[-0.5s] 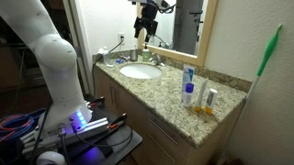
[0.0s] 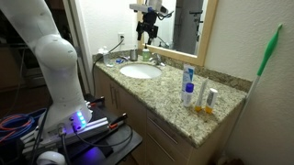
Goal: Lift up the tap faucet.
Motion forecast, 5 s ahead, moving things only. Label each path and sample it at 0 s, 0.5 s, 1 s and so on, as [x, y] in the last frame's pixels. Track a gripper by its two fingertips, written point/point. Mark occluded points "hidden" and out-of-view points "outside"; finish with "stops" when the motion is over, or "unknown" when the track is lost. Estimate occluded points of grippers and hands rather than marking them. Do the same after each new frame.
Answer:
robot gripper: [139, 40]/[149, 44] [141, 43]/[151, 46] [142, 46]/[152, 48] [145, 47]/[154, 49] [146, 48]/[155, 50] [148, 51]/[156, 53] [149, 53]/[157, 55] [151, 54]/[155, 55] [152, 54]/[155, 55] [154, 52]/[156, 53] [155, 51]/[157, 51]

